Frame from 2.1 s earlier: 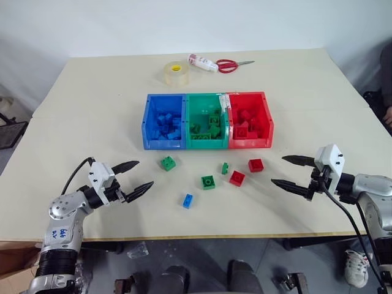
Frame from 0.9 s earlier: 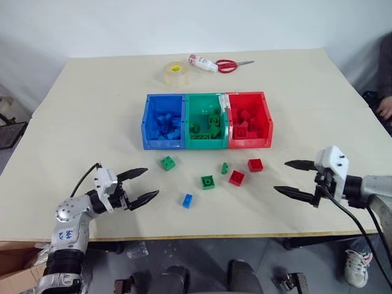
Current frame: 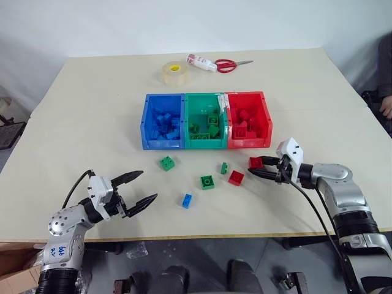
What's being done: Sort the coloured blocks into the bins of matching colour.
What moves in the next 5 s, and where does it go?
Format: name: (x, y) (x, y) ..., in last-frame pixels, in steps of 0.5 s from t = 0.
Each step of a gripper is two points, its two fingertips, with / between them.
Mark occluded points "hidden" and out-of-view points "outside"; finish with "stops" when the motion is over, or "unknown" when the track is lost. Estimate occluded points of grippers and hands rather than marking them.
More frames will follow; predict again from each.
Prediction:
red square block: (255, 163) (255, 125) (252, 121) (252, 121) (252, 121) (252, 121) (251, 121) (250, 121) stops
red square block: (236, 178) (234, 178) (234, 178) (234, 178) (234, 177) (239, 156) (248, 116) (241, 117) (235, 119) stops
narrow green block: (224, 168) (222, 168) (222, 168) (222, 168) (222, 168) (222, 168) (222, 168) (221, 167) (221, 167) (221, 167) (218, 162)
left gripper: (144, 171)/(157, 194) (150, 165)/(164, 187) (155, 164)/(167, 187) (157, 164)/(169, 186) (156, 166)/(169, 188) (154, 169)/(168, 190) (153, 168)/(167, 189) (155, 165)/(169, 187) (157, 163)/(170, 185) (153, 165)/(166, 187) (149, 167)/(164, 189)
right gripper: (256, 157)/(247, 170) (260, 121)/(247, 134) (262, 123)/(244, 141) (266, 169)/(255, 191) (249, 170)/(239, 187) (239, 147)/(230, 160) (255, 115)/(240, 126) (261, 147)/(247, 163) (267, 178)/(254, 200) (241, 164)/(230, 182) (218, 153)/(209, 166)

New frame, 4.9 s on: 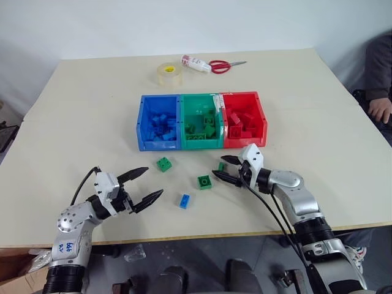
narrow green block: (221, 167) (212, 149) (205, 135) (205, 132) (206, 132) (206, 132) (206, 132) hidden (198, 132) (201, 132) (206, 133)
green square block: (204, 182) (202, 182) (201, 182) (202, 183) (202, 183) (202, 181) (199, 177) (199, 125) (190, 126) (192, 126) (198, 126)
green studded square block: (164, 164) (161, 165) (160, 165) (161, 165) (161, 165) (162, 165) (162, 165) (159, 165) (155, 167) (158, 165) (164, 164)
left gripper: (149, 168)/(164, 189) (149, 166)/(164, 188) (150, 164)/(165, 186) (152, 168)/(165, 192) (154, 176)/(163, 203) (152, 182)/(158, 211) (147, 183)/(155, 212) (144, 173)/(152, 202) (144, 169)/(154, 197) (149, 173)/(156, 201) (159, 185)/(168, 213)
right gripper: (221, 157)/(211, 171) (211, 144)/(204, 154) (205, 120)/(192, 140) (214, 139)/(202, 164) (223, 161)/(216, 186) (213, 169)/(208, 191) (201, 169)/(196, 184) (203, 121)/(194, 133) (206, 112)/(195, 137) (229, 174)/(227, 202) (235, 177)/(232, 205)

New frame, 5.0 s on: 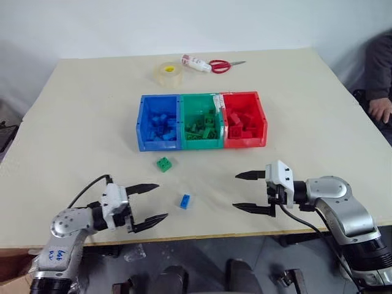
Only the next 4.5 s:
small blue block: (185, 202) (187, 193) (190, 156) (163, 121) (158, 124) (165, 123) (166, 124) (166, 124) hidden hidden
green studded square block: (164, 164) (166, 164) (165, 164) (165, 164) (160, 165) (166, 164) (167, 164) (181, 164) (202, 140) (211, 130)
left gripper: (159, 186)/(168, 214) (181, 183)/(190, 203) (185, 156)/(189, 162) (154, 113)/(170, 123) (141, 157)/(156, 179) (142, 166)/(156, 186) (162, 160)/(170, 173) (176, 161)/(182, 171) (193, 122)/(206, 137) (193, 110)/(209, 129)
right gripper: (235, 176)/(232, 205) (238, 172)/(234, 200) (246, 169)/(239, 196) (247, 167)/(239, 194) (244, 166)/(238, 193) (240, 164)/(235, 191) (243, 167)/(236, 194) (246, 167)/(239, 194) (250, 169)/(241, 195) (252, 168)/(242, 194)

